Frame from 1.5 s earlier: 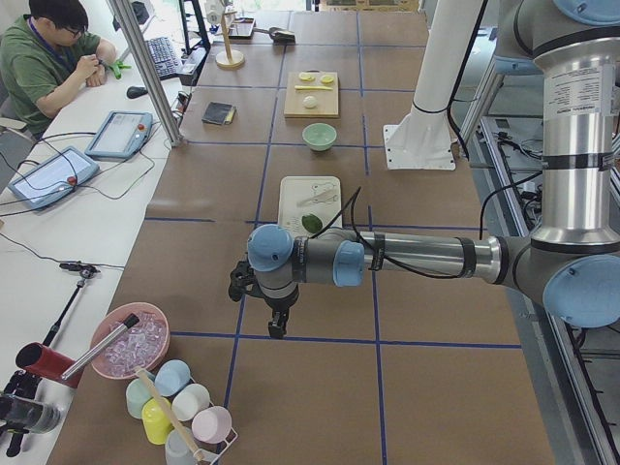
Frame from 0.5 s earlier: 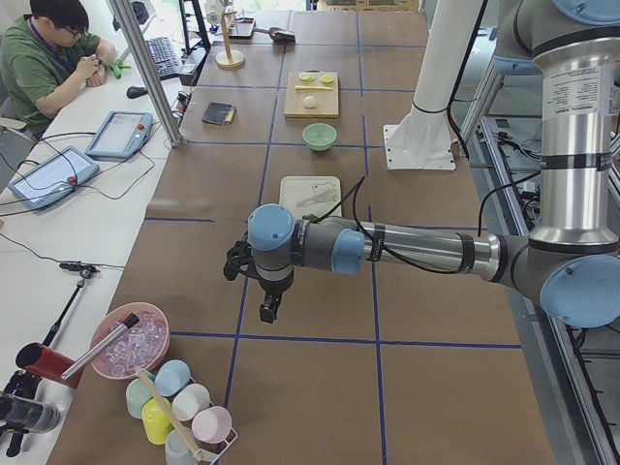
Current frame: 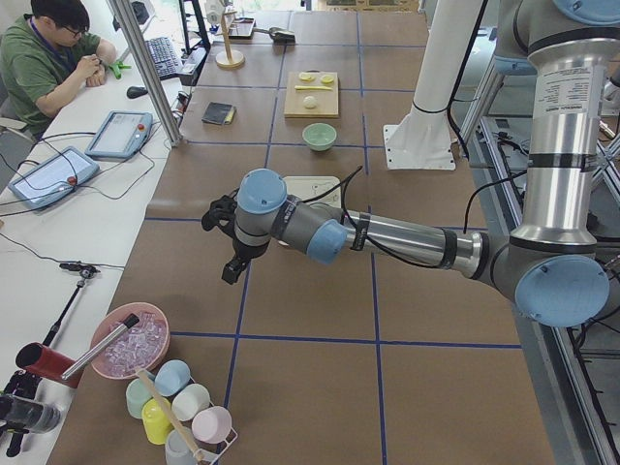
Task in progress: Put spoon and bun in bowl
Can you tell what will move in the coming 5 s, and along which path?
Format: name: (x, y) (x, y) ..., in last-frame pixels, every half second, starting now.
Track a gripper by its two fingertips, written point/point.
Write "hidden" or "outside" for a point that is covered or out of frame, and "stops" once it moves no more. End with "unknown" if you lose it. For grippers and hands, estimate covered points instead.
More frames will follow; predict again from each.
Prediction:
white spoon: (319, 198) (319, 198) (319, 198) (319, 198) (319, 198) (319, 198) (319, 198) (319, 197) (317, 192) (316, 187) (312, 167)
robot's left gripper: (234, 278)/(256, 252) (214, 227)/(238, 205) (233, 195)/(250, 174) (257, 199)/(265, 178) (285, 200)/(283, 184) (301, 202)/(299, 189) (309, 204)/(307, 193) (311, 206)/(308, 195) (310, 205)/(309, 198) (308, 198)/(308, 194) (306, 169)/(305, 166)

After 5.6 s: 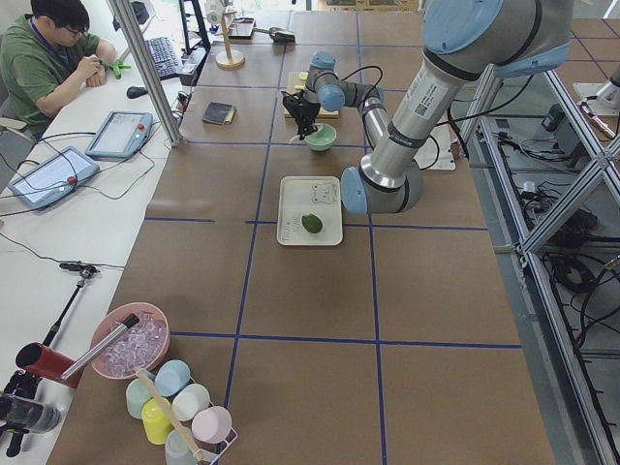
robot's left gripper: (302, 140)/(300, 137) (306, 139)/(304, 136) (311, 140)/(306, 128) (296, 149)/(299, 132) (240, 202)/(255, 183) (239, 288)/(254, 260) (275, 332)/(283, 297) stops
robot's right gripper: (296, 6)/outside (296, 6)/outside (296, 6)/outside (295, 4)/outside (295, 11)/(291, 5) (294, 18)/(289, 13) (294, 42)/(288, 36) (306, 87)/(301, 76) (315, 104)/(311, 93) (315, 106)/(312, 99) (311, 106)/(311, 104)

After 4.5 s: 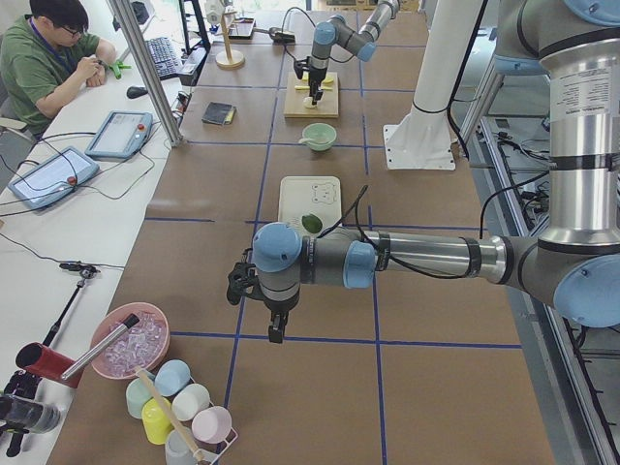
white round bun: (310, 101) (313, 113) (316, 125) (319, 134) stops
robot's right gripper: (315, 106)/(312, 99) (311, 106)/(310, 105) (317, 121)/(317, 120) (320, 130)/(319, 123) (304, 113)/(301, 100) (281, 67)/(274, 55) (288, 26)/(281, 16) (309, 10)/(305, 1) (317, 12)/(315, 3) stops

